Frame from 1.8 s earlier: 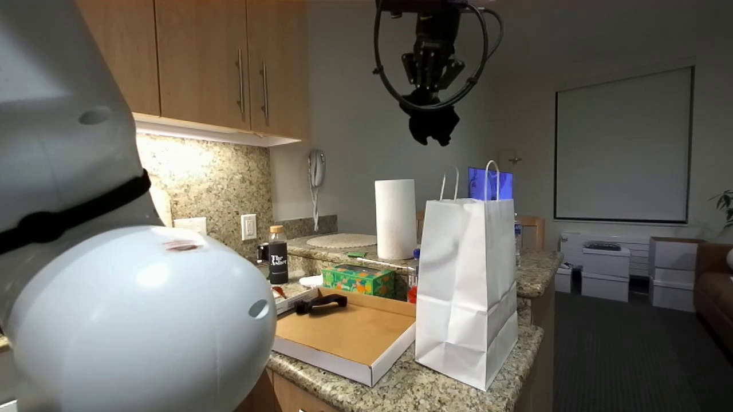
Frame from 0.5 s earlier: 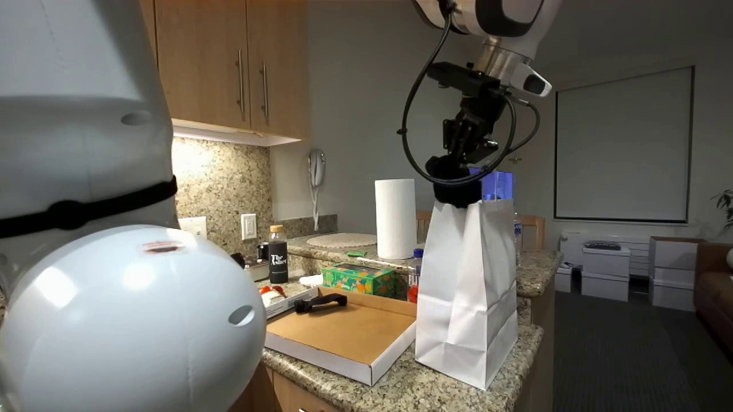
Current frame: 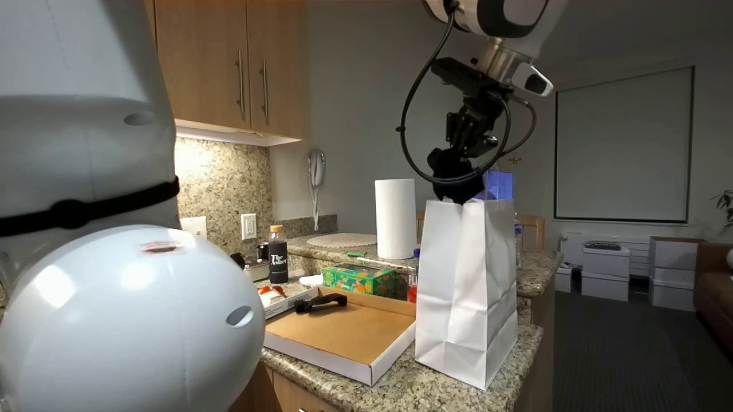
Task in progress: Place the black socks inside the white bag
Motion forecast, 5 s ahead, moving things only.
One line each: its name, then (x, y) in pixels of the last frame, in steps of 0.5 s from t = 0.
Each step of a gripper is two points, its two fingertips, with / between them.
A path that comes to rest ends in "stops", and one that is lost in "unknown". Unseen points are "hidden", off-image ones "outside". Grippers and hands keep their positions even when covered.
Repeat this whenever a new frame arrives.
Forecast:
gripper: (452, 171)/(450, 168) (456, 168)/(453, 165) (464, 175)/(454, 166) (469, 168)/(448, 149) (430, 145)/(405, 129) (367, 158)/(339, 149) (342, 196)/(313, 189) (338, 225)/(308, 223) (329, 259)/(299, 258) (325, 281)/(295, 280) (323, 298)/(294, 297)

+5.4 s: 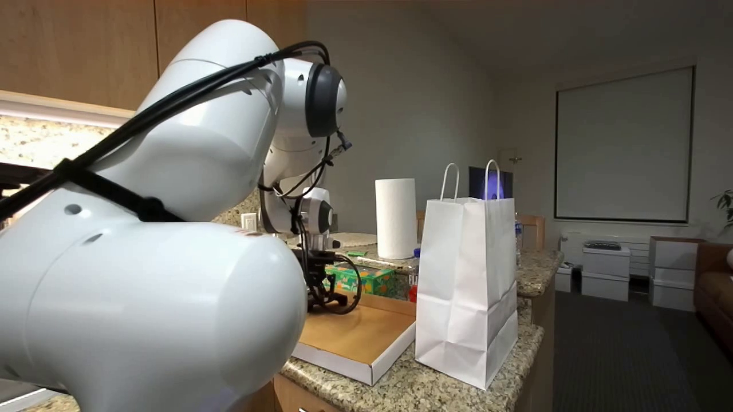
black sock: (321, 302) (321, 302) (322, 301) (322, 294) (323, 271) (333, 239) (353, 204) (384, 173) (422, 144) (452, 128) (458, 152)
gripper: (323, 309)/(299, 307) (316, 310)/(306, 310) (312, 309)/(311, 309) (312, 303)/(310, 303) (318, 280)/(316, 280) (329, 244)/(327, 244) (344, 204)/(342, 204) (376, 172)/(375, 172) (409, 143)/(407, 142) (437, 110)/(435, 109) (437, 141)/(436, 140)

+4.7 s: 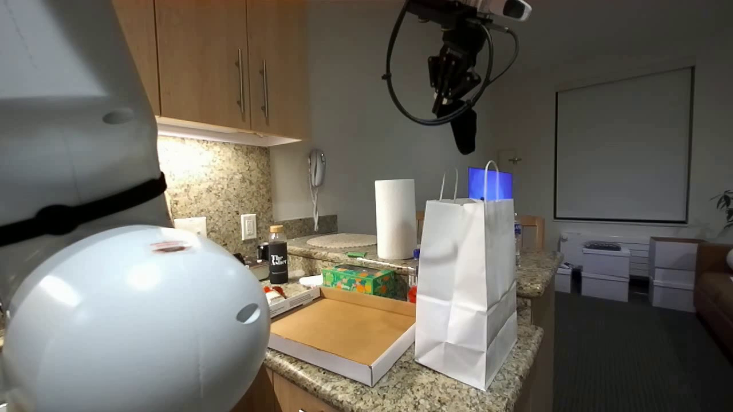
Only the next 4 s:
black sock: (460, 125) (460, 162) (464, 180) hidden hidden hidden hidden hidden hidden
gripper: (439, 115)/(438, 114) (437, 153)/(436, 152) (446, 168)/(444, 166) (452, 172)/(439, 160) (452, 162)/(429, 143) (404, 145)/(376, 133) (347, 168)/(316, 160) (345, 206)/(311, 206) (343, 226)/(310, 226)

